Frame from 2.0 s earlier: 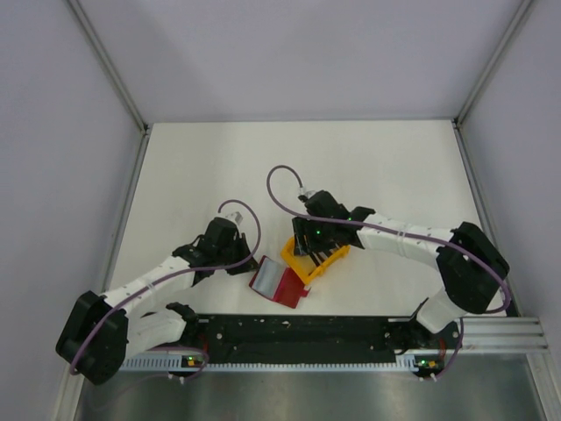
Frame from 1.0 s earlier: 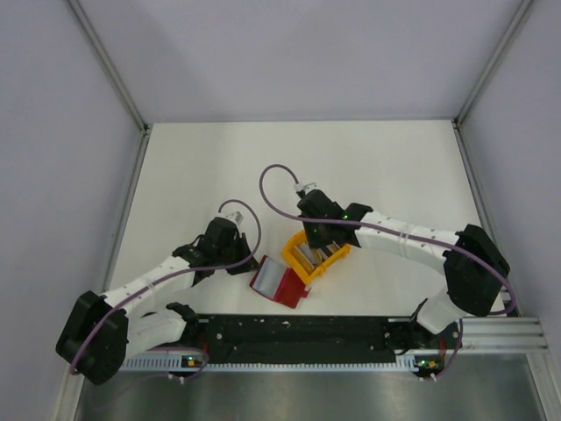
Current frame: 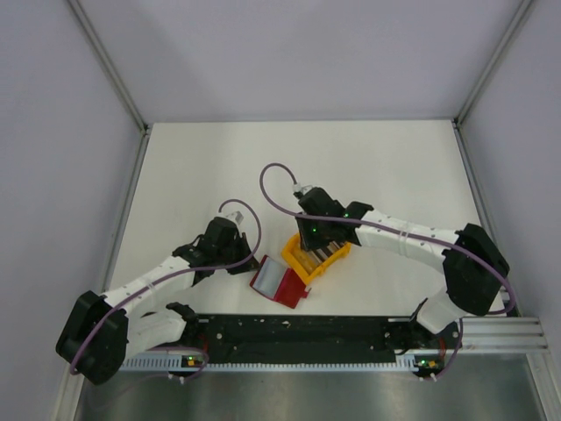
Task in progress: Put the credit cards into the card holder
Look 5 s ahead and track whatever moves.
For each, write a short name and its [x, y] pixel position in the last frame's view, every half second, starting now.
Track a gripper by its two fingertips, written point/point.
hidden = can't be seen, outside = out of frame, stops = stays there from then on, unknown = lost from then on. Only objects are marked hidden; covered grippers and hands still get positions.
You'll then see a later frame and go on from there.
yellow card bin: [316, 254] [316, 254] [317, 253] [318, 252] [319, 251] [317, 251] [316, 251] [317, 249] [319, 247] [325, 246] [331, 245]
red card holder: [279, 282] [279, 282] [279, 282] [279, 282] [279, 282] [273, 285] [267, 288] [265, 289] [263, 290] [265, 287] [266, 284]
gold credit card: [308, 257] [308, 255] [308, 254] [312, 250] [318, 244] [300, 253] [286, 263] [292, 263] [295, 262] [283, 257] [268, 256]
robot's left gripper: [260, 267]/[260, 267] [260, 267]/[260, 267] [260, 267]/[260, 267] [260, 267]/[260, 267] [260, 267]/[260, 267] [255, 266]/[255, 266] [240, 278]/[240, 278] [237, 279]/[237, 279] [239, 278]/[239, 278] [244, 275]/[244, 275] [245, 270]/[245, 270]
robot's right gripper: [302, 247]/[305, 246] [301, 247]/[305, 246] [301, 244]/[302, 243] [308, 238]/[308, 238] [316, 229]/[316, 229] [292, 243]/[292, 243] [280, 257]/[280, 257] [281, 254]/[281, 254] [288, 251]/[288, 251] [298, 247]/[298, 247] [266, 248]/[266, 248]

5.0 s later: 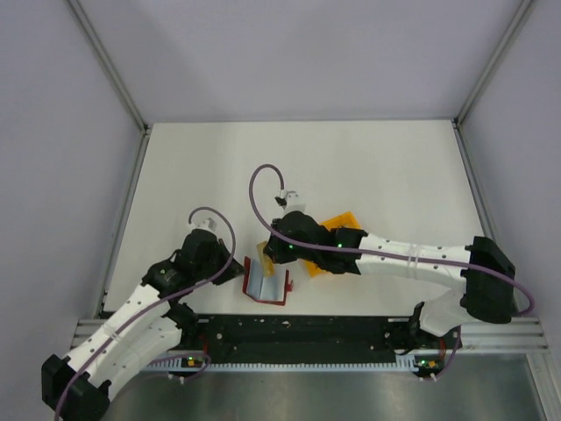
gold credit card: [266, 258] [262, 263] [259, 267] [258, 266] [258, 266] [268, 267] [278, 268] [287, 272] [289, 275] [282, 271] [283, 266]
robot's left gripper: [245, 270]/[245, 270] [246, 276]/[246, 276] [248, 273]/[248, 273] [248, 273]/[248, 273] [248, 273]/[248, 273] [247, 273]/[247, 273] [241, 285]/[241, 285] [238, 284]/[238, 284] [241, 283]/[241, 283] stops
robot's right gripper: [265, 249]/[265, 249] [262, 255]/[262, 255] [257, 258]/[257, 258] [254, 255]/[254, 255] [259, 257]/[259, 257] [270, 251]/[270, 251] [277, 260]/[277, 260] [291, 264]/[291, 264] [286, 265]/[286, 265] [259, 262]/[259, 262] [282, 254]/[282, 254]

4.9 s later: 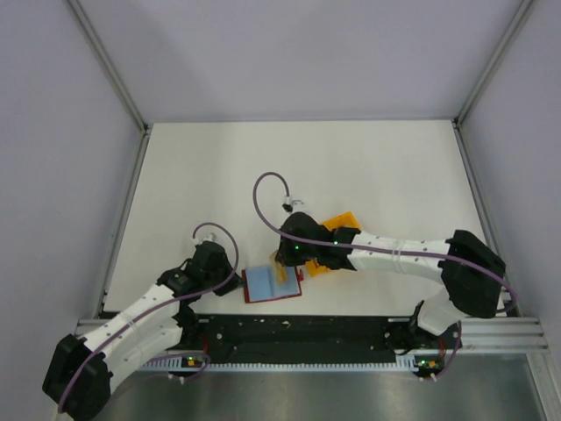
gold credit card: [279, 267] [290, 266] [288, 272] [279, 276] [273, 275] [289, 271] [298, 273] [294, 273] [287, 273] [282, 274] [291, 275]
robot's right gripper: [277, 258]/[277, 258] [294, 262]/[294, 262] [288, 264]/[288, 264] [272, 263]/[272, 263] [270, 266]/[270, 266] [291, 262]/[291, 262] [294, 263]/[294, 263] [293, 265]/[293, 265] [286, 267]/[286, 267] [264, 267]/[264, 267] [294, 264]/[294, 264]

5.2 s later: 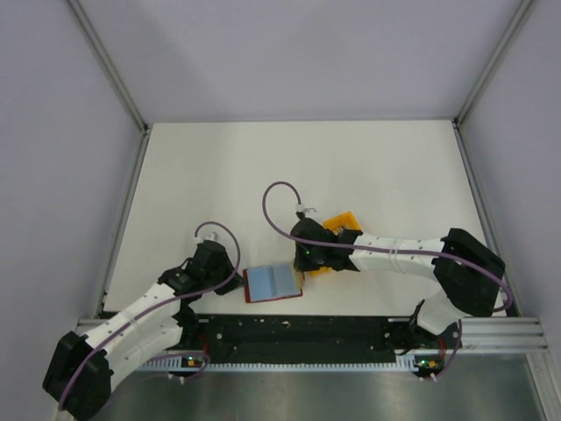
gold credit card: [298, 275] [284, 277] [272, 277] [277, 280] [283, 282] [279, 283] [275, 281] [272, 281] [273, 280] [275, 277] [276, 275]
robot's right gripper: [295, 265]/[295, 265] [281, 268]/[281, 268] [257, 265]/[257, 265] [254, 267]/[254, 267] [280, 273]/[280, 273] [279, 274]/[279, 274] [274, 272]/[274, 272] [270, 272]/[270, 272] [273, 269]/[273, 269] [273, 266]/[273, 266] [272, 264]/[272, 264]

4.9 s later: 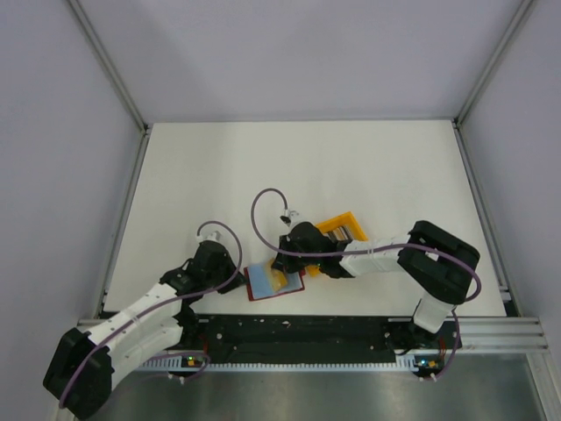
gold credit card: [277, 275] [275, 277] [276, 281] [278, 282] [279, 282] [277, 282] [274, 282] [271, 282] [268, 282] stops
robot's right gripper: [273, 265]/[273, 265] [270, 266]/[270, 266] [270, 273]/[274, 273] [279, 279]/[280, 279] [281, 279]/[281, 279] [278, 279]/[278, 279] [270, 278]/[278, 279] [272, 278]/[282, 277] [265, 286]/[273, 285] [270, 275]/[280, 273] [305, 236]/[320, 235]

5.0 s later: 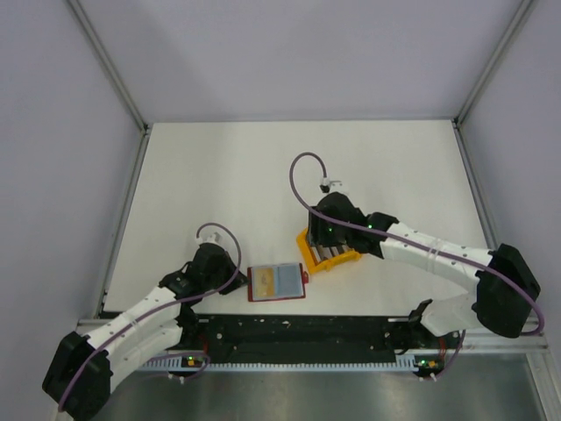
gold credit card: hidden hidden hidden hidden [315, 249] [319, 245] [306, 244] [285, 251] [268, 262] [266, 268] [277, 272]
robot's left gripper: [248, 280]/[248, 280] [248, 280]/[248, 280] [249, 280]/[249, 280] [249, 279]/[249, 279] [249, 279]/[249, 279] [249, 279]/[249, 279] [249, 279]/[249, 279] [252, 269]/[252, 269] stops
robot's right gripper: [307, 238]/[322, 237] [304, 252]/[318, 250] [304, 254]/[314, 253] [305, 250]/[312, 249] [308, 247]/[311, 247] [314, 239]/[314, 239] [315, 230]/[315, 230] [287, 264]/[287, 264] [270, 261]/[270, 261] [267, 266]/[267, 266] [276, 270]/[276, 270]

